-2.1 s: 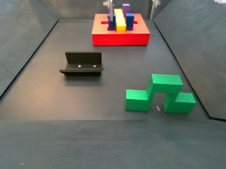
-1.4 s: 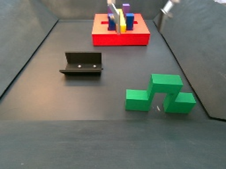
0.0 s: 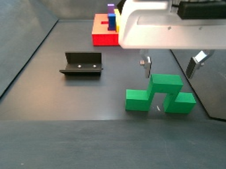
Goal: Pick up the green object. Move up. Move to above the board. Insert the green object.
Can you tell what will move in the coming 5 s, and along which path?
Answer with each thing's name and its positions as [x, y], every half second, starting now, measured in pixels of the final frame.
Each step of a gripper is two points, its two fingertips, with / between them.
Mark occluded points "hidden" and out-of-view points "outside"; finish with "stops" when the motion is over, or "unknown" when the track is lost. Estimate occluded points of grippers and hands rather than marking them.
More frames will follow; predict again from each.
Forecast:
green arch-shaped block: [161, 95] [161, 95] [161, 95] [165, 93] [169, 95] [168, 94] [171, 87] [183, 59] [199, 19] hidden hidden
gripper: [147, 74]/[186, 76] [148, 81]/[187, 82] [147, 87]/[184, 87] [157, 87]/[173, 88] [161, 89]/[178, 90] [159, 88]/[176, 88] [161, 86]/[178, 86] [168, 64]/[189, 64] outside outside outside

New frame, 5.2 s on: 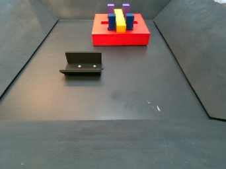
green arch-shaped block: hidden hidden hidden [121, 0] [120, 0] [118, 0] [119, 2] [118, 5] [118, 3] [118, 3] [119, 6]

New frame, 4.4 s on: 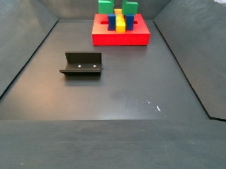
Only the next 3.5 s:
green arch-shaped block: [118, 2] [119, 5] [119, 8] [120, 11] [120, 11] [120, 12] [120, 14] [120, 15]
gripper: outside outside [115, 2]/[124, 3] [115, 3]/[124, 4] [115, 3]/[124, 4] [116, 4]/[124, 5] [116, 6]/[124, 7] [116, 11]/[124, 11]

